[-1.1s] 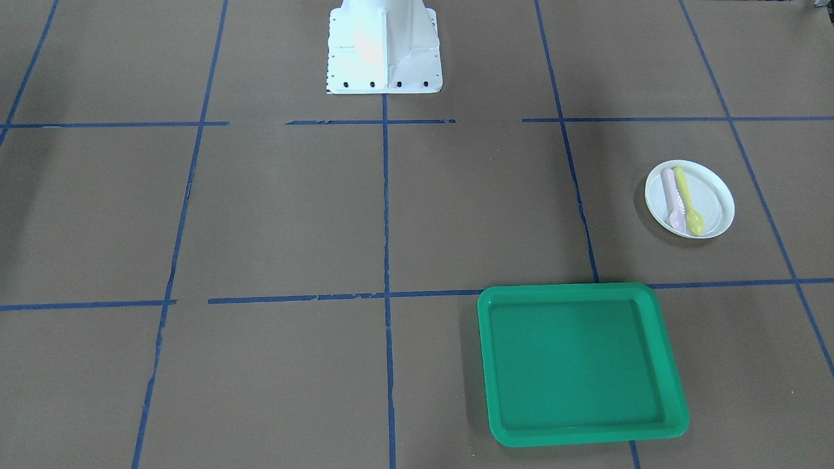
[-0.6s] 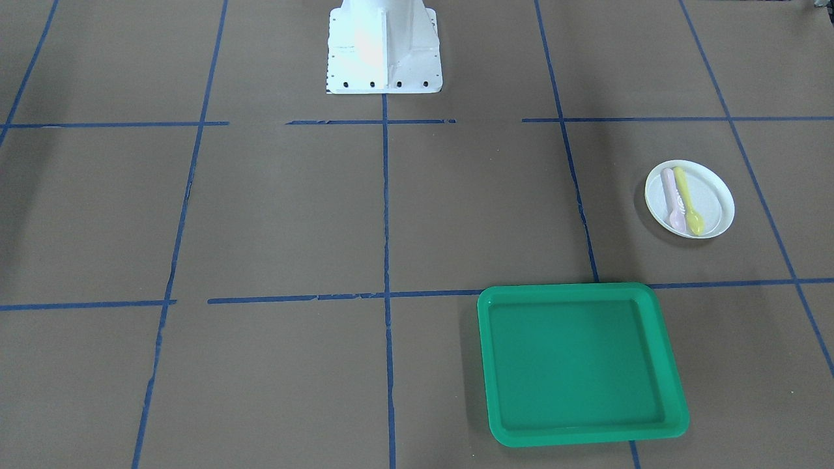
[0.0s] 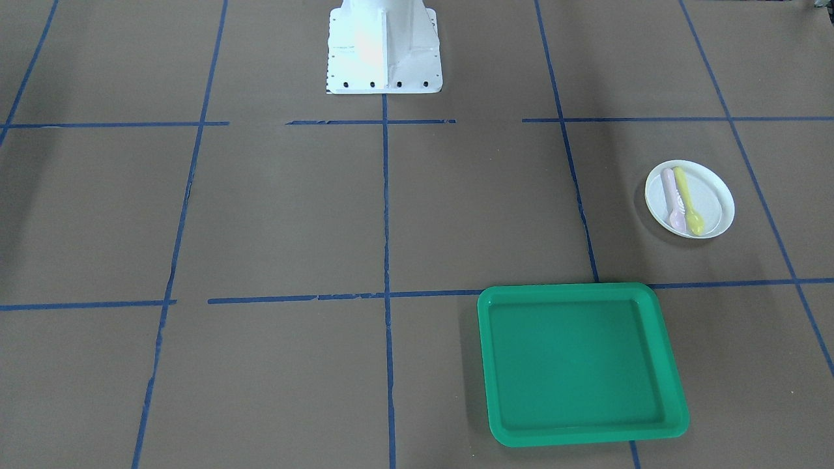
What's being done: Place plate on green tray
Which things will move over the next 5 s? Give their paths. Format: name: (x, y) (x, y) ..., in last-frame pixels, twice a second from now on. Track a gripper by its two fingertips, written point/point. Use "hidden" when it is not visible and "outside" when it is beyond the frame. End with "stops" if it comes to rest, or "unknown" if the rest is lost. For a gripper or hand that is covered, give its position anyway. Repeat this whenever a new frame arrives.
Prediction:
white plate with spoons: (689, 199) (689, 199) (689, 199) (686, 199) (683, 198) (673, 216) (654, 258) (635, 300) (616, 335) (596, 366) (593, 370)
robot's left gripper: outside (783, 184)/(747, 189) (759, 189)/(724, 194) (743, 189)/(709, 193) (729, 190)/(709, 193) (711, 191)/(710, 191) (690, 217)/(689, 217) (662, 280)/(661, 280) (649, 324)/(648, 324) (634, 330)/(628, 336) (657, 312)/(636, 330)

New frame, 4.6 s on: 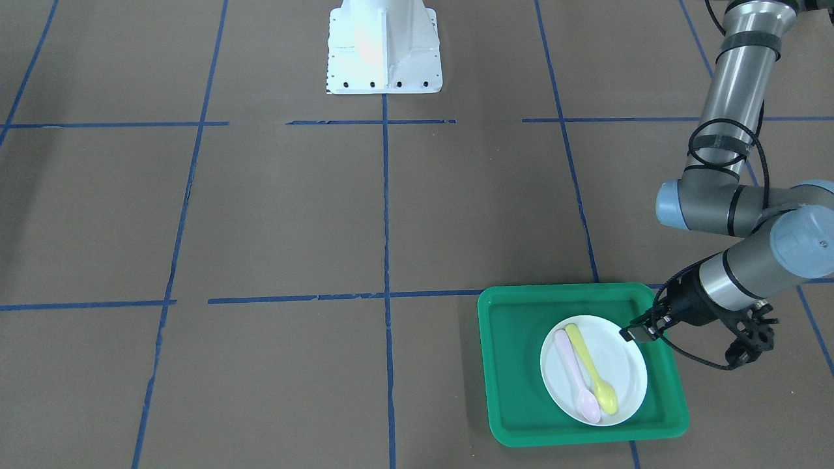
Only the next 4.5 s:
robot's left gripper: (633, 328)/(625, 336) (670, 306)/(647, 326) (745, 276)/(711, 284) (824, 240)/(781, 233) outside/(808, 185) outside outside outside outside outside

